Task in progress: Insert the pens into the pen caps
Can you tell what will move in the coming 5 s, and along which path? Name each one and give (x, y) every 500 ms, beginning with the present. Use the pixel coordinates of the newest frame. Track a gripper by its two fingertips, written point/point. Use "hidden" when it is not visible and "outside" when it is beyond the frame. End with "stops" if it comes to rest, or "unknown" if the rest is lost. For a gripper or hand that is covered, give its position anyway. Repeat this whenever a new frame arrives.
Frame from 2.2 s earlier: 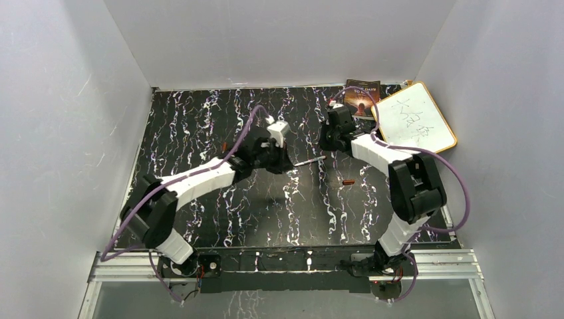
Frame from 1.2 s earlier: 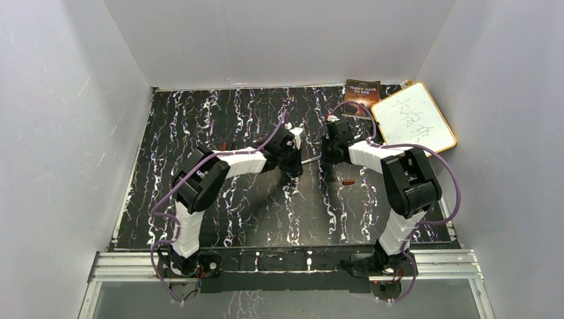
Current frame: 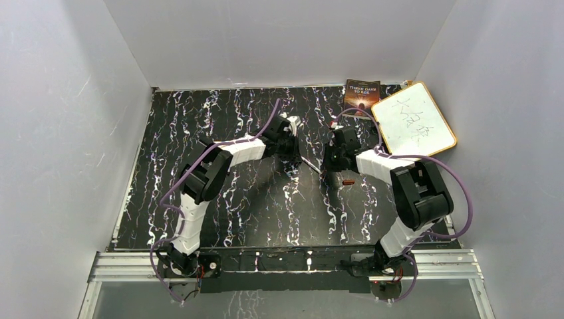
white pen: (311, 165) (311, 165) (311, 165) (311, 165) (306, 166) (298, 167) (293, 167) (289, 167) (291, 165) (299, 160) (306, 156)
robot's left gripper: (301, 161)/(301, 161) (303, 160)/(303, 160) (292, 162)/(295, 162) (286, 161)/(287, 161) (285, 162)/(286, 162) (281, 166)/(291, 166) (286, 168)/(294, 168) (282, 168)/(284, 168) (282, 168)/(284, 168) (291, 169)/(293, 170) (306, 162)/(308, 163)
robot's right gripper: (321, 168)/(321, 168) (315, 172)/(316, 172) (311, 150)/(321, 149) (320, 162)/(321, 162) (311, 173)/(312, 173) (308, 173)/(309, 173) (325, 156)/(326, 156) (329, 159)/(330, 159) (333, 160)/(334, 160) (338, 162)/(341, 163) (305, 150)/(313, 149)

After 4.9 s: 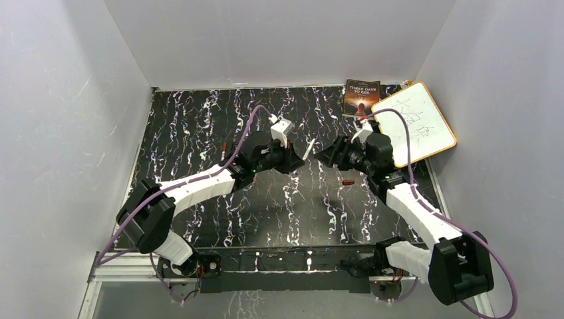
white pen: (306, 156) (307, 156) (308, 156) (309, 154) (309, 152) (308, 153) (299, 150) (281, 144) (275, 144) stops
robot's left gripper: (302, 161)/(304, 162) (307, 161)/(308, 162) (308, 161)/(309, 162) (307, 158)/(311, 160) (309, 152)/(313, 155) (312, 154)/(313, 155) (294, 146)/(295, 146) (283, 146)/(285, 146) (279, 145)/(280, 145) (277, 148)/(278, 148) (275, 148)/(277, 149)
robot's right gripper: (315, 155)/(325, 156) (305, 148)/(311, 147) (305, 146)/(310, 145) (308, 144)/(310, 144) (306, 143)/(308, 143) (306, 143)/(307, 143) (322, 147)/(331, 148) (344, 166)/(351, 171) (354, 174)/(354, 175) (353, 188)/(354, 188) (352, 179)/(352, 179)

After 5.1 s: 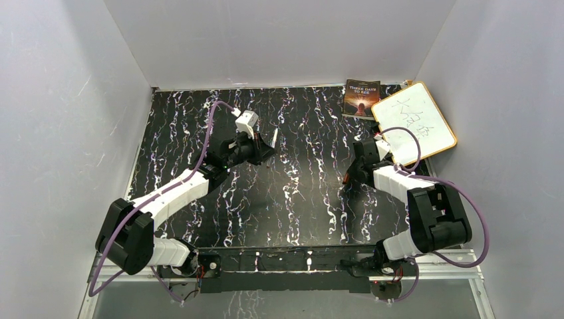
red pen cap: (345, 178) (345, 178) (338, 178) (328, 179) (319, 182) hidden hidden hidden (323, 174) (321, 173) (318, 173)
robot's right gripper: (352, 172)/(353, 173) (350, 168)/(357, 172) (343, 173)/(348, 175) (324, 174)/(326, 174) (307, 173)/(318, 171) (305, 180)/(306, 180) (313, 184)/(314, 184) (324, 179)/(325, 179) (329, 172)/(330, 172) (325, 164)/(336, 172) (321, 165)/(329, 171)

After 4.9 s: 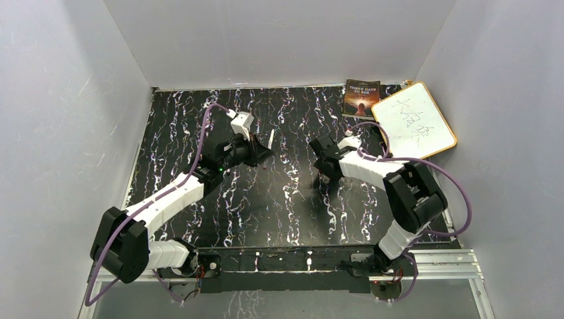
white pen: (269, 148) (269, 148) (269, 148) (269, 148) (269, 148) (274, 150) (284, 163) (290, 164) (292, 163) (294, 159) (294, 159)
red pen cap: (319, 173) hidden hidden hidden hidden (327, 154) (307, 136) (300, 126) (298, 123) stops
robot's left gripper: (271, 151)/(273, 151) (271, 150)/(272, 150) (271, 150)/(272, 150) (271, 150)/(272, 150) (271, 150)/(272, 150) (280, 156)/(281, 156) (296, 170)/(297, 170) (296, 166)/(297, 166) (298, 165)/(299, 165) stops
robot's right gripper: (323, 167)/(332, 174) (322, 166)/(330, 172) (324, 167)/(328, 170) (326, 168)/(331, 171) (330, 170)/(331, 171) (319, 151)/(320, 152) (300, 135)/(301, 135) (299, 126)/(300, 126) stops

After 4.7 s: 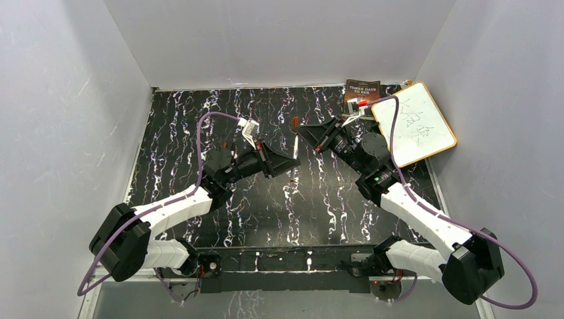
white pen: (294, 159) (294, 159) (294, 159) (294, 158) (294, 155) (295, 149) (297, 144) (298, 141) (294, 138) stops
robot's left gripper: (300, 161)/(300, 161) (300, 161)/(300, 161) (299, 161)/(300, 161) (299, 160)/(300, 160) (299, 158)/(299, 159) (299, 153)/(300, 154) (300, 148)/(300, 149) (303, 141)/(304, 142) (301, 140)/(302, 141) stops
robot's right gripper: (296, 126)/(296, 126) (297, 126)/(297, 125) (297, 125)/(298, 125) (297, 125)/(298, 125) (296, 127)/(297, 127) (296, 128)/(297, 128) (298, 126)/(298, 126) (302, 123)/(303, 122) (301, 120)/(302, 119) stops

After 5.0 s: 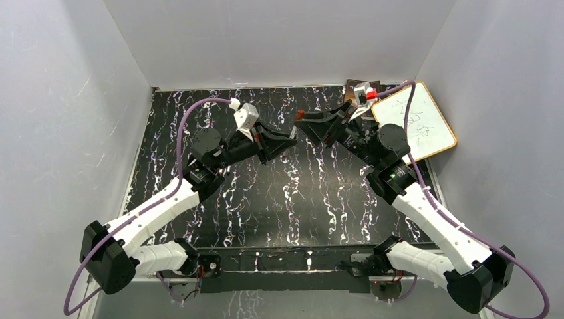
white pen: (292, 137) (292, 136) (292, 136) (293, 137) (293, 138) (293, 139) (296, 139) (299, 139) (302, 138) stops
red pen cap: (299, 117) (299, 116) (299, 116) (300, 118) (300, 120) (300, 121) (303, 122) (306, 124) (310, 123) stops
robot's left gripper: (297, 138)/(298, 140) (297, 137)/(298, 139) (298, 137)/(298, 138) (298, 138)/(299, 140) (298, 139)/(299, 141) (298, 140)/(298, 141) (298, 140)/(299, 141) (303, 139)/(304, 141) (306, 136)/(307, 138) stops

